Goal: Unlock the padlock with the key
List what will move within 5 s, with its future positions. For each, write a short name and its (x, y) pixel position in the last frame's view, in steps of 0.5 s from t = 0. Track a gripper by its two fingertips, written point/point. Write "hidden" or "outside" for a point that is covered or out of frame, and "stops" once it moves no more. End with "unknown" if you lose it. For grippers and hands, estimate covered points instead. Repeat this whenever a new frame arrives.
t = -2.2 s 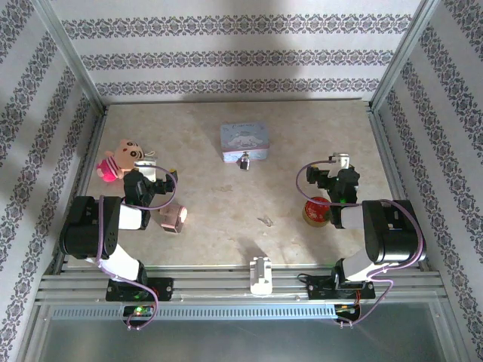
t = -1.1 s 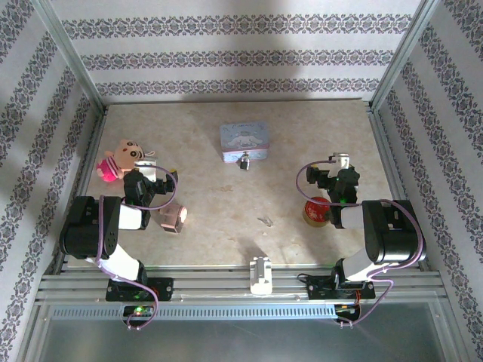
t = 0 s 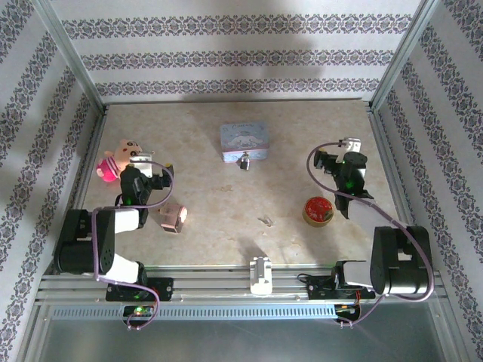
robot's left gripper: (142, 163)/(168, 165) (138, 156)/(164, 154) (184, 174)/(208, 179) (191, 190)/(215, 191) (190, 188)/(214, 188) stops
robot's right gripper: (322, 150)/(349, 154) (304, 163)/(332, 167) (276, 193)/(300, 193) (268, 214)/(282, 214) (263, 222)/(275, 221) (264, 225)/(277, 224) (265, 223)/(275, 222) (266, 222)/(273, 221) stops

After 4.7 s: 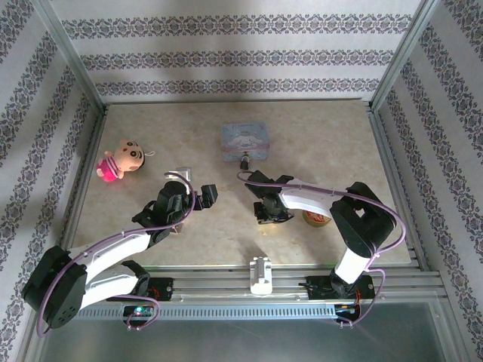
small silver keys on ring: hidden hidden hidden hidden hidden (248, 186) (241, 178) (240, 176) (236, 175) (220, 172) (208, 170)
robot's left gripper: (189, 187)/(213, 187) (189, 187)/(213, 187) (189, 187)/(213, 187) (192, 184)/(216, 185) (207, 177)/(223, 180) (218, 172)/(229, 174) (231, 168)/(236, 168) (236, 169)/(239, 168) (238, 167)/(238, 167) (221, 159)/(221, 159) (204, 164)/(204, 164)
robot's right gripper: (264, 220)/(270, 220) (266, 219)/(268, 219) (267, 217)/(267, 217) (265, 212)/(265, 212) (254, 201)/(254, 201) (251, 186)/(251, 186) (245, 179)/(245, 179) (243, 177)/(243, 177) (242, 179)/(242, 179) (240, 182)/(248, 180) (216, 178)/(228, 171)

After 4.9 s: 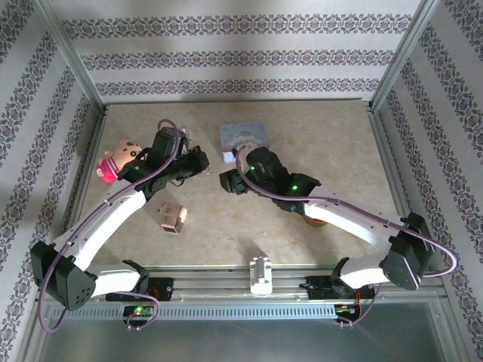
small silver keys on ring: (208, 170) hidden hidden hidden hidden (191, 227) (191, 227) (191, 227) hidden hidden hidden
robot's left gripper: (206, 160)/(206, 160) (200, 167)/(201, 167) (199, 167)/(199, 167) (198, 166)/(198, 165) (196, 166)/(197, 166) (184, 169)/(195, 160) (166, 189)/(187, 174) (138, 187)/(157, 167) (138, 187)/(155, 166) (139, 191)/(156, 170) (140, 190)/(157, 170)
robot's right gripper: (222, 176)/(234, 171) (205, 181)/(218, 171) (198, 185)/(211, 173) (195, 172)/(202, 166) (201, 169)/(201, 169) (214, 173)/(214, 173) (212, 193)/(216, 192) (198, 235)/(209, 226) (193, 238)/(206, 224) (191, 228)/(203, 216) (195, 216)/(203, 211)

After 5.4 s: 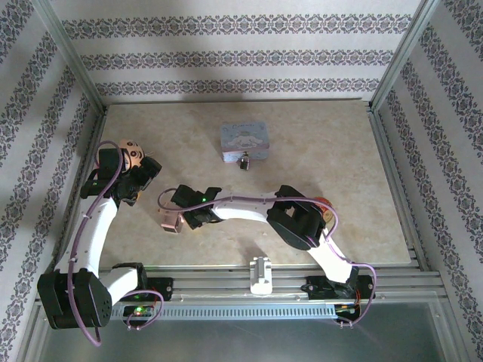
small silver keys on ring: hidden hidden hidden hidden (211, 193) (210, 191) (209, 191) (207, 186) (201, 179) hidden hidden
robot's left gripper: (140, 190)/(157, 169) (140, 190)/(157, 169) (141, 190)/(158, 169) (152, 180)/(165, 166) (179, 172)/(186, 166) (206, 181)/(212, 180) (210, 180)/(214, 181) (213, 181)/(213, 181) (200, 172)/(200, 172) (190, 175)/(190, 175) (188, 173)/(189, 173)
robot's right gripper: (194, 220)/(203, 213) (198, 222)/(200, 221) (208, 217)/(208, 217) (213, 215)/(213, 215) (212, 197)/(212, 197) (212, 192)/(212, 192) (211, 192)/(211, 192) (211, 192)/(211, 192) (215, 190)/(220, 189) (198, 187)/(206, 182) (185, 187)/(194, 179)

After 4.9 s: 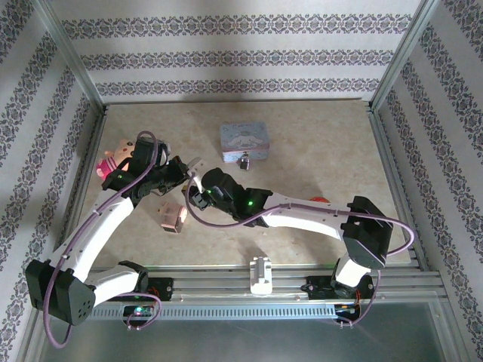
small silver keys on ring: hidden hidden hidden hidden (214, 177) (224, 175) (243, 179) (263, 184) (284, 190) (291, 194) (291, 195)
robot's left gripper: (189, 173)/(189, 173) (188, 174)/(189, 173) (188, 170)/(188, 170) (187, 173)/(194, 168) (185, 167)/(197, 160) (204, 162)/(211, 158) (213, 159)/(223, 155) (210, 155)/(230, 148) (232, 160)/(253, 160) (237, 161)/(253, 164) (236, 162)/(251, 164)
robot's right gripper: (186, 188)/(195, 180) (186, 180)/(195, 173) (189, 174)/(190, 174) (192, 178)/(192, 178) (211, 179)/(211, 179) (228, 175)/(228, 175) (231, 178)/(231, 178) (256, 180)/(256, 180) (283, 189)/(283, 189) (291, 195)/(291, 195) (291, 195)/(291, 195)

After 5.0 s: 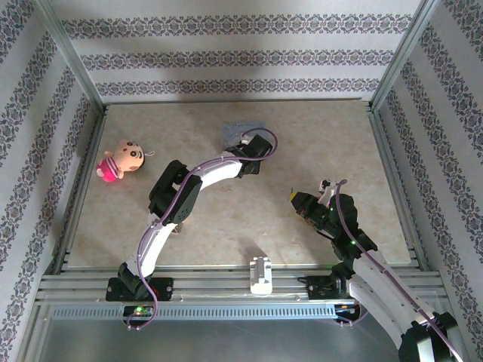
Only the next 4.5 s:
small silver keys on ring: (291, 195) (291, 196) (291, 195) (291, 195) (290, 201) (285, 213) stops
light blue tin box: (244, 141) (245, 139) (245, 137) (245, 137) (240, 156) (246, 172) (245, 169) (245, 166) (245, 165) (245, 162)
robot's left gripper: (236, 162)/(251, 164) (239, 159)/(251, 160) (240, 159)/(248, 159) (240, 159)/(247, 159) (230, 178)/(237, 177) (246, 197)/(253, 196) (242, 193)/(258, 193) (242, 187)/(256, 187) (239, 186)/(252, 186) (240, 185)/(249, 184)
robot's right gripper: (291, 195)/(291, 195) (290, 196)/(291, 196) (291, 195)/(291, 196) (291, 195)/(291, 195) (289, 201)/(289, 201) (284, 214)/(284, 215) (285, 213)/(285, 213) stops

